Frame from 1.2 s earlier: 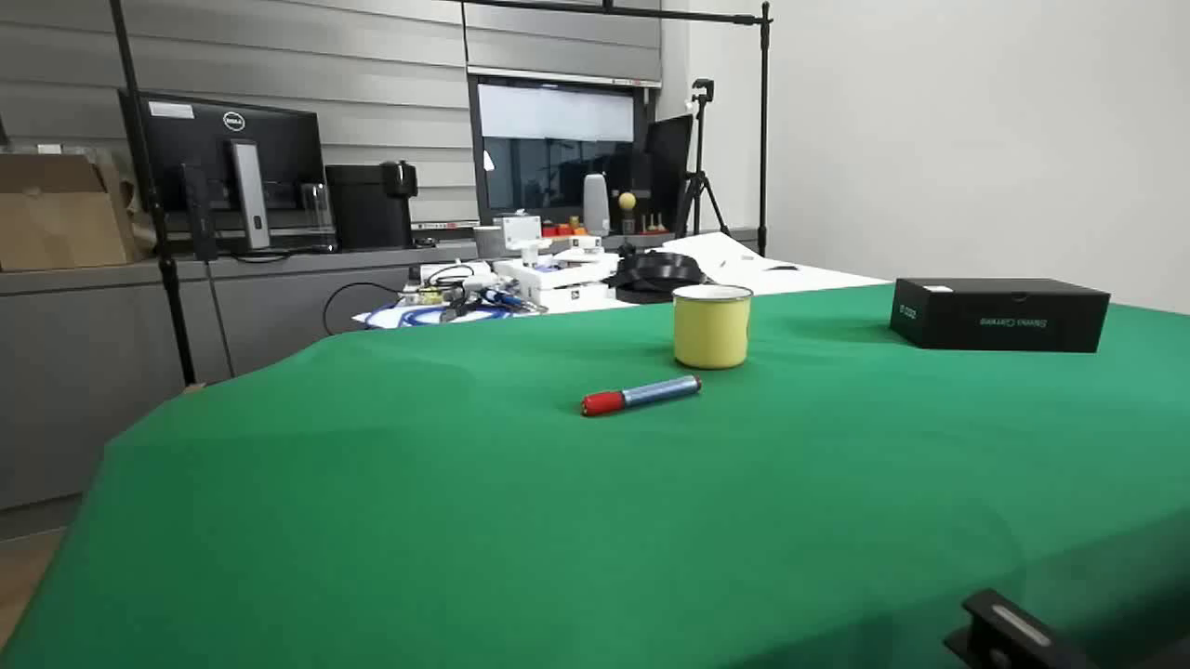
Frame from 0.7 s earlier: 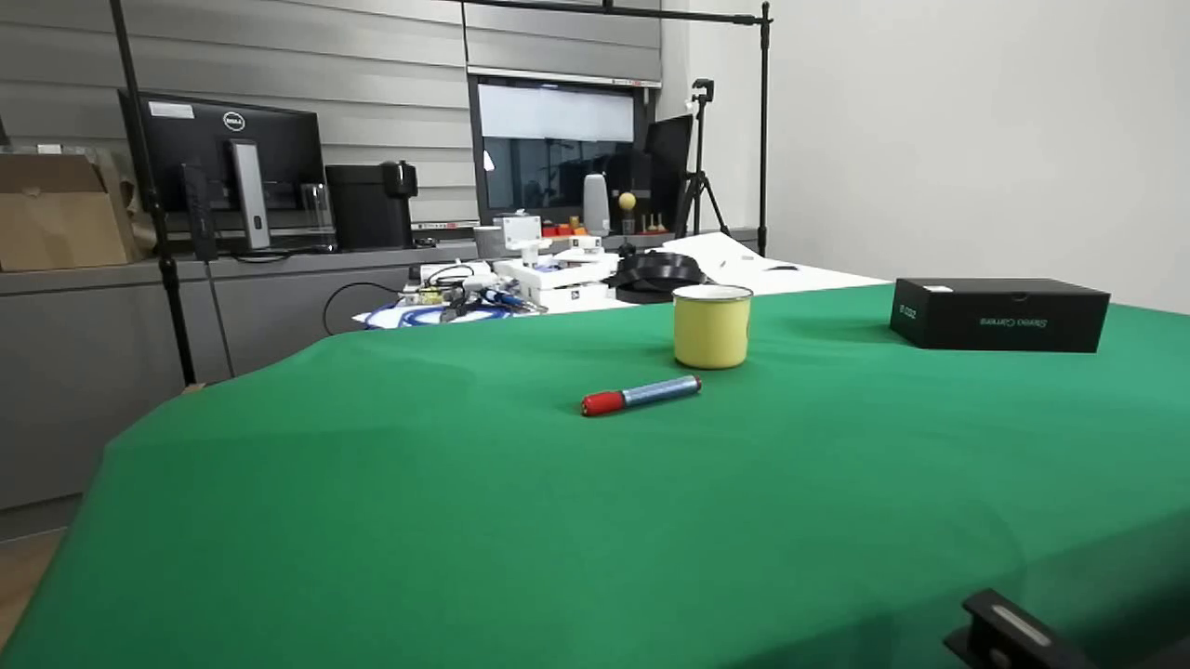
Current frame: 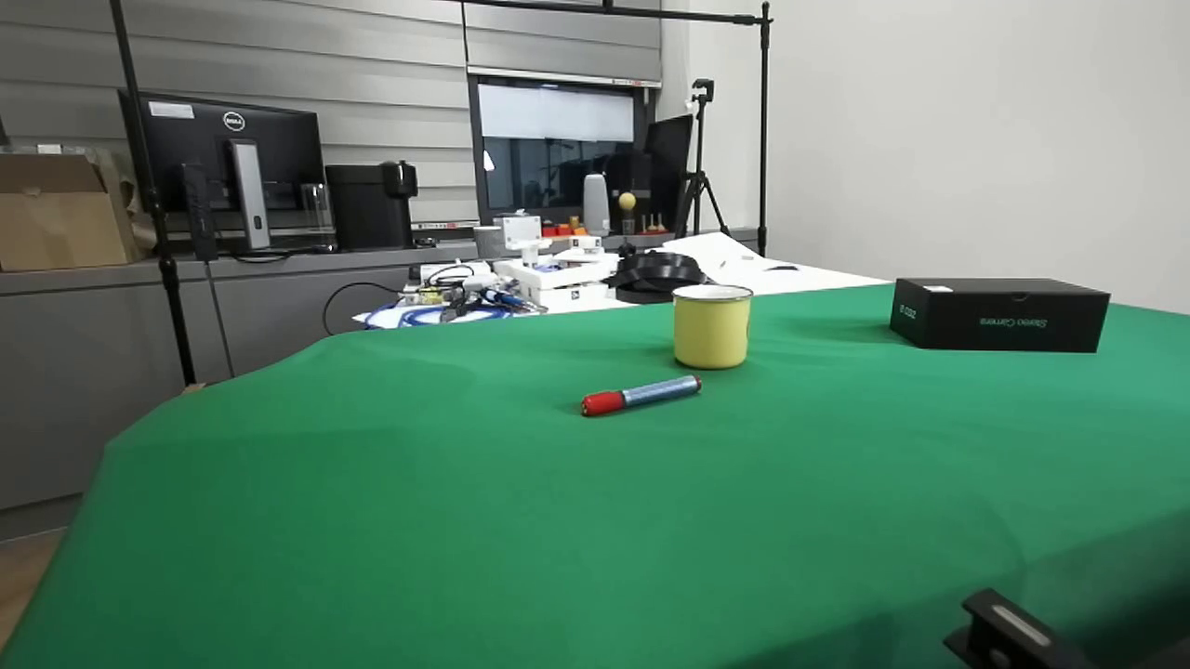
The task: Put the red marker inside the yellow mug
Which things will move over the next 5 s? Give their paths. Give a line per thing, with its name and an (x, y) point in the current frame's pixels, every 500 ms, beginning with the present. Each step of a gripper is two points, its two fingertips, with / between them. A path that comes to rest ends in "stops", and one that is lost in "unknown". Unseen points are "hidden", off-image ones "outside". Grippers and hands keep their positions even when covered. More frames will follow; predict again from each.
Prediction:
gripper: outside (822, 64)/(804, 46) (741, 159)/(763, 155) (730, 173)/(759, 170) (729, 176)/(766, 175) (706, 210)/(761, 223) (680, 275)/(729, 295) (661, 322)/(708, 344) (653, 343)/(699, 368) (658, 362)/(703, 388) (664, 391)/(695, 411)

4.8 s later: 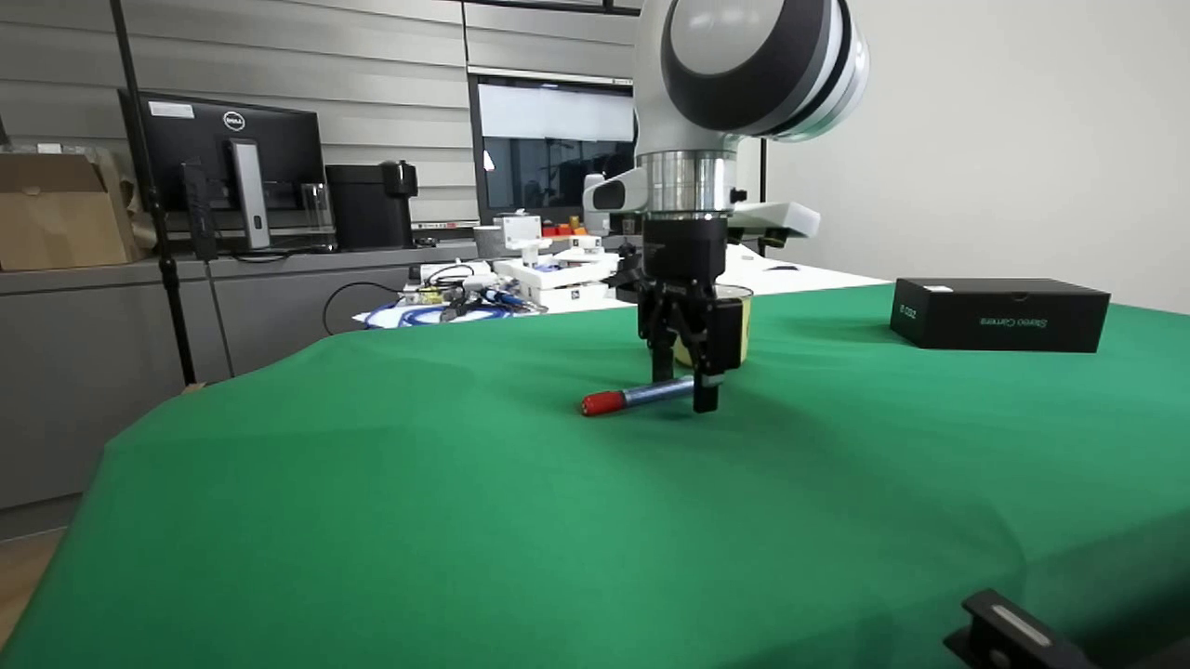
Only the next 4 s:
red-capped marker: (642, 396) (642, 396) (653, 385) (677, 339) (690, 277) (697, 250) (712, 254) (730, 274) (744, 288)
gripper: (663, 382)/(703, 407) (666, 393)/(682, 404) (669, 388)/(679, 395) (695, 327)/(707, 331) (703, 256)/(717, 259) (706, 224)/(720, 227) (729, 212)/(742, 215) (748, 235)/(761, 238) (747, 264)/(768, 268)

